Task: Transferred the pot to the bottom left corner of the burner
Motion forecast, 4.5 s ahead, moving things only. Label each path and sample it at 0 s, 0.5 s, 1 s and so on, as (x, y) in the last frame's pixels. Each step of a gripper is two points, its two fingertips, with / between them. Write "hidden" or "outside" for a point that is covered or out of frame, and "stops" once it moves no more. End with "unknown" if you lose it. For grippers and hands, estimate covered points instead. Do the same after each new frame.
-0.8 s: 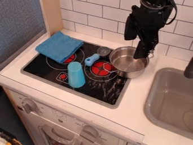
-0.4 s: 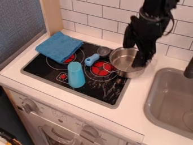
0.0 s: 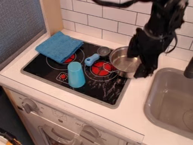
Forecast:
silver metal pot: (129, 62) (129, 62) (131, 63) (134, 64) (128, 58) (105, 41) (62, 43) (20, 55) (23, 64) (29, 64)
black robot gripper: (131, 56)/(137, 77) (130, 65)/(135, 80) (131, 72)/(135, 83) (135, 75)/(137, 83) (129, 70)/(130, 76) (109, 54)/(110, 59) (67, 55)/(69, 61) (28, 66)/(30, 71) (33, 75)/(34, 80) (38, 74)/(40, 79)

